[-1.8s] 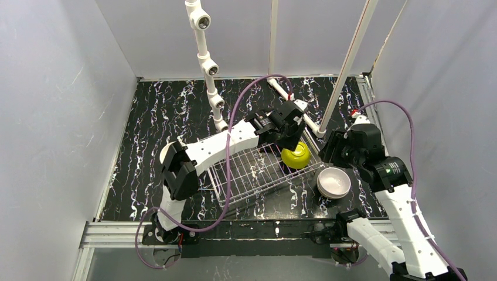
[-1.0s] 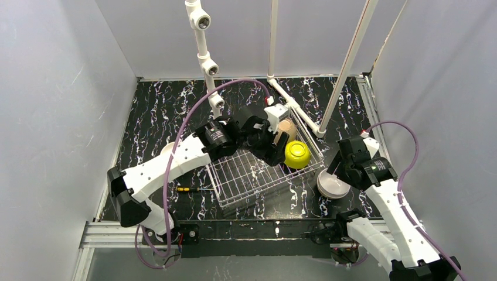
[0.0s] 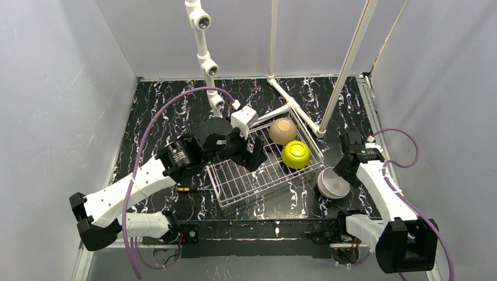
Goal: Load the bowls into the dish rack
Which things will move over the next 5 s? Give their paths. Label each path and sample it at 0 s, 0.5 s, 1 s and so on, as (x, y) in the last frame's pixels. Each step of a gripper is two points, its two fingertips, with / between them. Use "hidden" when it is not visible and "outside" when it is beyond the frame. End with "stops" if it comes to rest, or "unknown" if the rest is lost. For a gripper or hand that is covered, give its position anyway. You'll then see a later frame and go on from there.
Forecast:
white bowl: (335, 182) (335, 167) (339, 168) (342, 149) (313, 132) (308, 137) (302, 144) (293, 148) (285, 151) (280, 153) (277, 157)
cream bowl with dark outside: (333, 185) (332, 173) (341, 177) (346, 179) stops
robot's left gripper: (249, 143)/(267, 157) (248, 142)/(267, 157) (249, 142)/(268, 158) (252, 145)/(270, 160) (263, 145)/(281, 157) (274, 143)/(291, 148) (278, 143)/(295, 146) (280, 141)/(285, 142) (274, 147)/(274, 147) (272, 147)/(272, 147) (270, 152)/(270, 152)
robot's right gripper: (341, 174)/(352, 184) (349, 176)/(350, 177) (355, 171)/(356, 172) (358, 161)/(359, 163) (327, 135)/(328, 136) (313, 136)/(314, 136) (312, 140)/(314, 140) (308, 142)/(309, 142) (295, 142)/(296, 142) (290, 137)/(305, 130) (282, 154)/(290, 142)

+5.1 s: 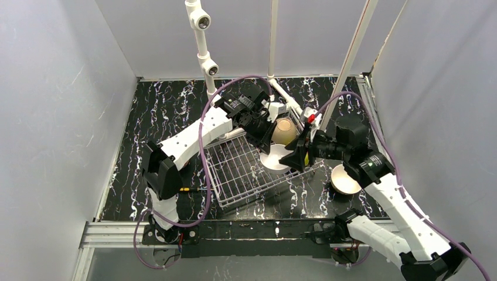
white bowl: (276, 158) (272, 158) (269, 159) (269, 161) (271, 161) (278, 161) (286, 161) (278, 158) (253, 150) (234, 155) (234, 158)
robot's left gripper: (269, 153)/(269, 153) (268, 158)/(268, 158) (266, 160)/(266, 160) (265, 161)/(265, 161) (268, 159)/(269, 159) (263, 151)/(273, 155) (257, 136)/(270, 144) (240, 140)/(248, 154) (210, 137)/(227, 146) (197, 151)/(218, 150) (199, 162)/(221, 159)
robot's right gripper: (279, 162)/(285, 148) (265, 177)/(269, 163) (260, 182)/(267, 165) (261, 180)/(267, 167) (262, 178)/(262, 177) (267, 175)/(268, 174) (273, 176)/(273, 175) (268, 160)/(270, 159) (240, 142)/(241, 142) (224, 144)/(224, 144) (228, 146)/(228, 147)

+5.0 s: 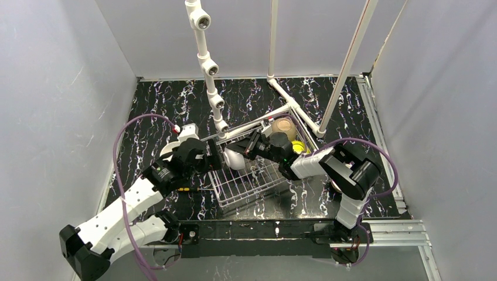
white bowl: (235, 158) (240, 158) (250, 158) (256, 159) (257, 155) (256, 141) stops
orange bowl with white inside: (175, 154) (175, 154) (175, 154) (175, 154) hidden (175, 154) (175, 154) (180, 152) (186, 155) stops
robot's left gripper: (198, 163)/(221, 159) (194, 175)/(215, 169) (197, 174)/(219, 169) (196, 163)/(218, 159) (185, 161)/(207, 155) (172, 163)/(190, 149) (170, 172)/(182, 159) (175, 168)/(178, 164) (174, 162)/(174, 161) (169, 162)/(177, 154) (176, 169)/(182, 163)
robot's right gripper: (228, 146)/(229, 146) (235, 142)/(237, 145) (245, 134)/(256, 139) (242, 147)/(257, 147) (247, 161)/(263, 161) (255, 150)/(268, 151) (254, 149)/(267, 150) (261, 146)/(274, 148) stops

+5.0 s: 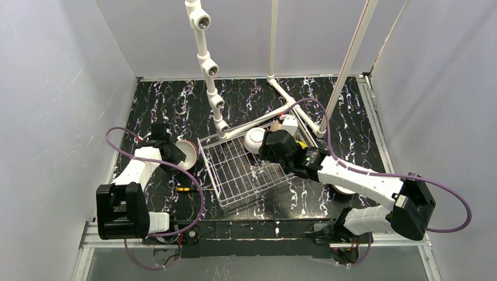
orange bowl with white inside: (183, 155) (186, 151) (187, 146) (184, 139) (193, 118) (220, 137) (223, 152) (220, 159) (220, 161) (226, 162) (239, 159)
robot's left gripper: (176, 168)/(182, 162) (179, 165)/(179, 164) (175, 153)/(176, 153) (170, 145)/(170, 145) (179, 125)/(179, 125) (209, 140)/(210, 140) (209, 157)/(209, 157) (206, 162)/(206, 162) (206, 160)/(206, 160) (203, 155)/(217, 154) (196, 150)/(215, 145)
robot's right gripper: (260, 149)/(274, 150) (263, 148)/(276, 150) (263, 148)/(277, 149) (262, 148)/(277, 149) (243, 148)/(260, 142) (220, 166)/(225, 146) (221, 192)/(223, 169) (219, 184)/(219, 172) (218, 183)/(218, 182) (224, 186)/(224, 184) (236, 166)/(237, 165)

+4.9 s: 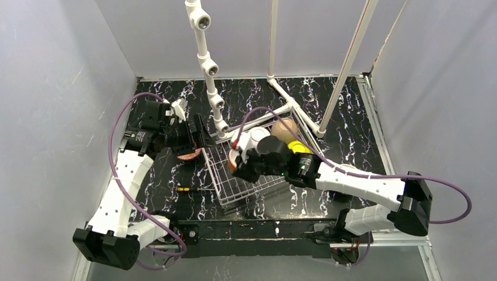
orange bowl with white inside: (239, 159) (239, 155) (232, 159) (232, 162) (237, 163) (242, 164) (247, 165) (248, 166) (257, 167) (270, 168) (270, 168)
robot's left gripper: (197, 150)/(216, 145) (193, 158)/(213, 153) (193, 160)/(213, 156) (192, 160)/(211, 157) (188, 159)/(209, 156) (187, 159)/(208, 156) (185, 159)/(206, 155) (181, 162)/(202, 156) (184, 162)/(205, 157) stops
robot's right gripper: (233, 173)/(234, 172) (233, 150)/(234, 150) (226, 152)/(227, 152) (228, 152)/(228, 153) (239, 150)/(245, 156) (246, 149)/(260, 156) (238, 143)/(257, 144) (235, 159)/(255, 153) (251, 162)/(268, 156) (261, 155)/(276, 147) (253, 149)/(272, 140)

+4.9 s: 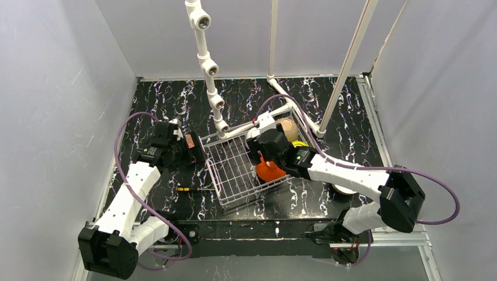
orange bowl with white inside: (270, 168) (270, 168) (269, 168) (261, 169) (259, 169) (256, 170) (258, 168) (259, 168) (259, 168) (261, 166) (262, 165)
red patterned bowl: (186, 147) (186, 147) (186, 147) (182, 147) (181, 147) (181, 147) (181, 147) (180, 148) (181, 149) (172, 135) (169, 126)
robot's left gripper: (186, 165)/(206, 157) (185, 161)/(203, 151) (188, 158)/(203, 148) (180, 158)/(196, 145) (169, 153)/(188, 139) (158, 163)/(171, 144) (170, 165)/(176, 156) (173, 167)/(175, 163) (174, 161)/(174, 161) (163, 147)/(163, 147) (159, 138)/(159, 138)
robot's right gripper: (254, 151)/(273, 141) (262, 161)/(281, 151) (266, 162)/(283, 154) (265, 152)/(285, 145) (260, 154)/(279, 146) (251, 165)/(271, 154) (259, 157)/(276, 150) (267, 156)/(280, 151) (258, 160)/(275, 153) (262, 157)/(278, 151) (254, 152)/(274, 143)

